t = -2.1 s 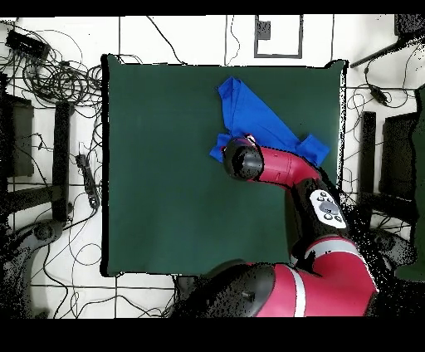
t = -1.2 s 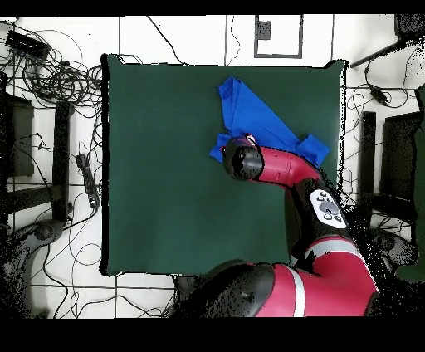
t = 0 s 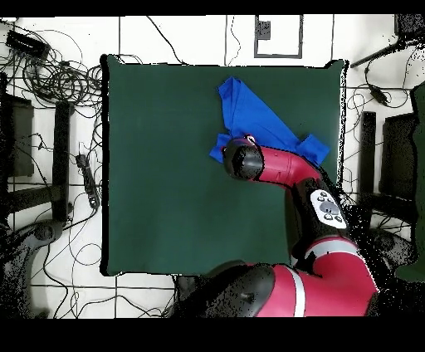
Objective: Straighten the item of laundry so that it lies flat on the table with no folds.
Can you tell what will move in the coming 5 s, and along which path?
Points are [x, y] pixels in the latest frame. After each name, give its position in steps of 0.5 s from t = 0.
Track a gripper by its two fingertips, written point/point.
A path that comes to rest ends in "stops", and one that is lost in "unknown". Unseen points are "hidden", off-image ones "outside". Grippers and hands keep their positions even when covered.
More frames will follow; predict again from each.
gripper: [233, 146]/[244, 140] [236, 144]/[247, 138] [238, 140]/[250, 134] [238, 139]/[249, 133] [237, 139]/[249, 133] [243, 136]/[243, 136] [237, 141]/[249, 135] [237, 142]/[248, 136] [237, 143]/[248, 137] [237, 144]/[248, 138] [243, 139]/[243, 139]

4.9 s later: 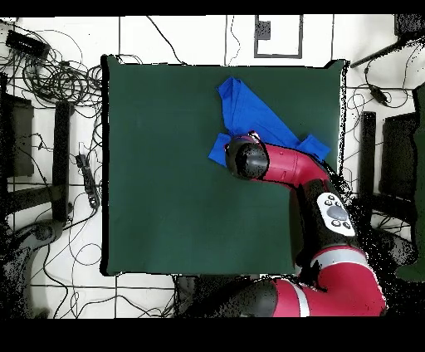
blue printed T-shirt: [262, 137] [262, 137] [262, 137] [262, 136] [263, 134] [265, 131] [266, 129] [267, 127] [268, 126] stops
gripper: [243, 140]/[243, 140] [243, 139]/[243, 139] [244, 136]/[244, 136] [262, 132]/[262, 132] [285, 121]/[285, 121] [303, 101]/[303, 101] [309, 92]/[309, 92] [310, 86]/[310, 86] [309, 77]/[309, 77] [311, 69]/[311, 69] [308, 69]/[308, 69]

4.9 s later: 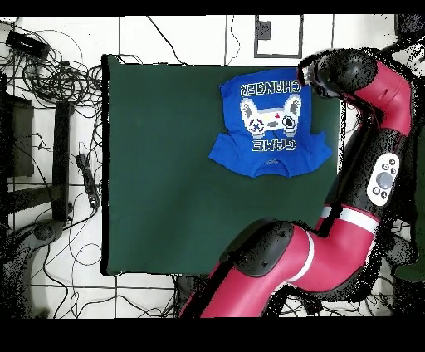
gripper: [309, 70]/[309, 70] [306, 69]/[306, 69] [305, 69]/[305, 69] [300, 70]/[300, 70] [303, 72]/[303, 72] [303, 69]/[303, 69] [299, 62]/[299, 62] [291, 58]/[291, 58] [290, 55]/[290, 55] [285, 57]/[297, 52] [287, 59]/[299, 53]

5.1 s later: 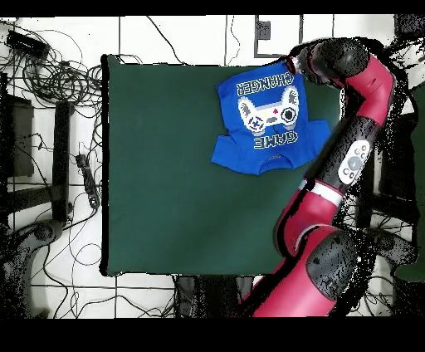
gripper: [286, 59]/[298, 53] [286, 65]/[298, 57] [280, 71]/[293, 64] [270, 78]/[285, 74] [254, 78]/[269, 76] [238, 81]/[253, 80] [230, 77]/[245, 77] [226, 75]/[241, 75] [222, 74]/[236, 75] [218, 72]/[231, 74] [218, 70]/[231, 72]

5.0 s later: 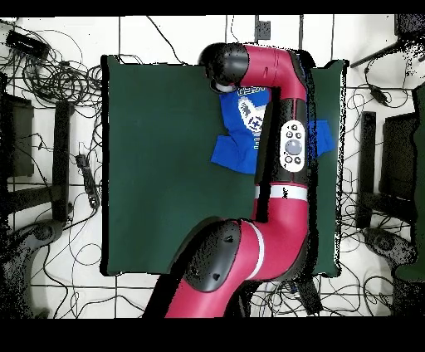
gripper: [218, 70]/[231, 72] [223, 75]/[237, 77] [230, 69]/[245, 71] [239, 69]/[254, 71] [263, 79]/[278, 82] [280, 82]/[296, 85] [274, 89]/[289, 92] [260, 104]/[275, 107] [249, 110]/[265, 111] [238, 106]/[254, 108] [231, 101]/[247, 102]

